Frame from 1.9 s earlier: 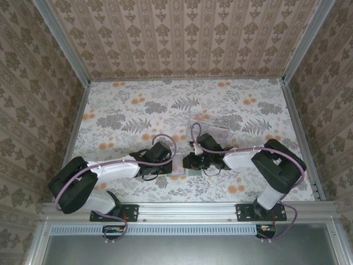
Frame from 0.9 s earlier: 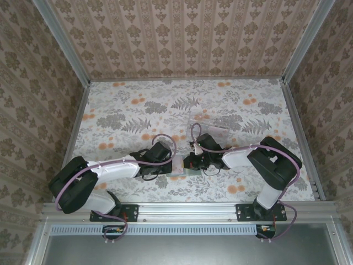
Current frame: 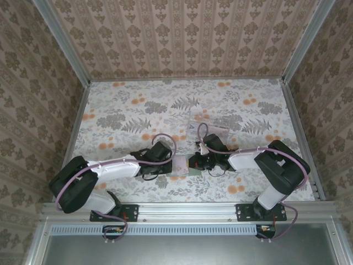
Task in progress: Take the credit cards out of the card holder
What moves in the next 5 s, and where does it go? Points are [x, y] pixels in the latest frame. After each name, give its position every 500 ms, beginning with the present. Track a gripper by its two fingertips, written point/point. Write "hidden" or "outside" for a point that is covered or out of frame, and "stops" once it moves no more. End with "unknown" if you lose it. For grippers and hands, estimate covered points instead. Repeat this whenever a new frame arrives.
pale pink credit card: [181, 165] [180, 165] [180, 164] [181, 164] [188, 163] [199, 159] [204, 148] hidden hidden hidden hidden
robot's left gripper: [169, 167]/[169, 167] [171, 164]/[171, 164] [172, 165]/[172, 165] [172, 165]/[172, 165] [172, 165]/[172, 165] [172, 165]/[172, 165] [167, 161]/[173, 161] [144, 155]/[161, 154] [135, 161]/[151, 160] stops
robot's right gripper: [188, 165]/[188, 165] [185, 164]/[186, 164] [183, 164]/[186, 164] [185, 164]/[185, 164] [193, 162]/[193, 162] [203, 160]/[203, 160] [208, 150]/[208, 151] [206, 131]/[206, 131] [212, 133]/[212, 132] [218, 131]/[218, 130] [219, 133]/[220, 133]

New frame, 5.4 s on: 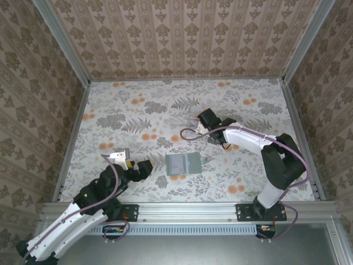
robot's left gripper: [134, 162]/[150, 161] [134, 163]/[150, 161] [134, 163]/[150, 161] [137, 164]/[153, 162] [155, 162]/[167, 161] [164, 160]/[173, 158] [167, 163]/[175, 161] [169, 163]/[176, 162] [171, 163]/[181, 161] [171, 162]/[184, 160] [172, 161]/[186, 159]
robot's right gripper: [218, 133]/[219, 131] [222, 129]/[223, 125] [221, 127]/[223, 123] [221, 123]/[225, 120] [206, 148]/[211, 146] [198, 162]/[202, 161] [197, 164]/[200, 163] stops

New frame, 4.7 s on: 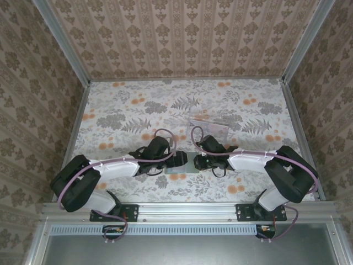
pale pink credit card: [176, 163] [177, 162] [177, 162] [177, 162] [177, 162] [176, 162] [177, 162] [179, 161] [185, 160] [193, 155] [201, 144]
robot's left gripper: [172, 161]/[185, 159] [173, 161]/[187, 159] [172, 161]/[187, 159] [169, 159]/[181, 157] [170, 161]/[170, 160] [170, 161]/[170, 161] [171, 161]/[171, 161] [171, 161]/[171, 161] [170, 161]/[170, 161] [170, 161]/[170, 161] [165, 157]/[171, 156]
robot's right gripper: [195, 164]/[199, 163] [195, 164]/[199, 163] [199, 161]/[202, 160] [188, 159]/[192, 159] [181, 161]/[184, 161] [182, 161]/[184, 161] [182, 161]/[184, 162] [183, 160]/[184, 160] [190, 160]/[190, 160] [198, 153]/[198, 153] [207, 142]/[207, 142]

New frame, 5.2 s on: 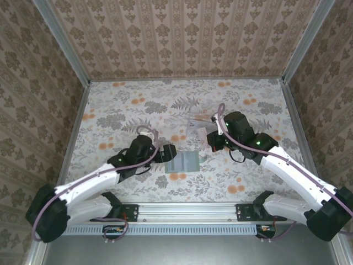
robot's left gripper: [159, 152]/[174, 149] [144, 154]/[159, 152] [142, 158]/[156, 157] [142, 160]/[156, 158] [141, 161]/[155, 159] [141, 160]/[155, 159] [141, 160]/[155, 158] [140, 161]/[154, 159] [140, 162]/[154, 159] [140, 163]/[155, 160] [151, 161]/[164, 158]
robot's right gripper: [208, 138]/[208, 138] [212, 133]/[212, 133] [216, 131]/[217, 131] [219, 131]/[219, 130] [219, 129]/[219, 129] [218, 129]/[218, 128] [218, 130]/[219, 125] [219, 125]/[220, 120] [219, 124]/[221, 119] [220, 120]/[224, 116] [205, 143]/[209, 141]

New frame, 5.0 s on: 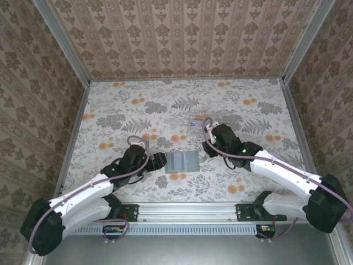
robot's left gripper: [151, 161]/[164, 158] [161, 158]/[172, 156] [164, 159]/[174, 157] [166, 162]/[176, 159] [169, 161]/[178, 159] [168, 162]/[177, 160] [169, 162]/[178, 160] [172, 162]/[182, 160] [172, 161]/[187, 158] stops
robot's right gripper: [205, 143]/[209, 141] [197, 161]/[200, 160] [197, 163]/[200, 163] stops

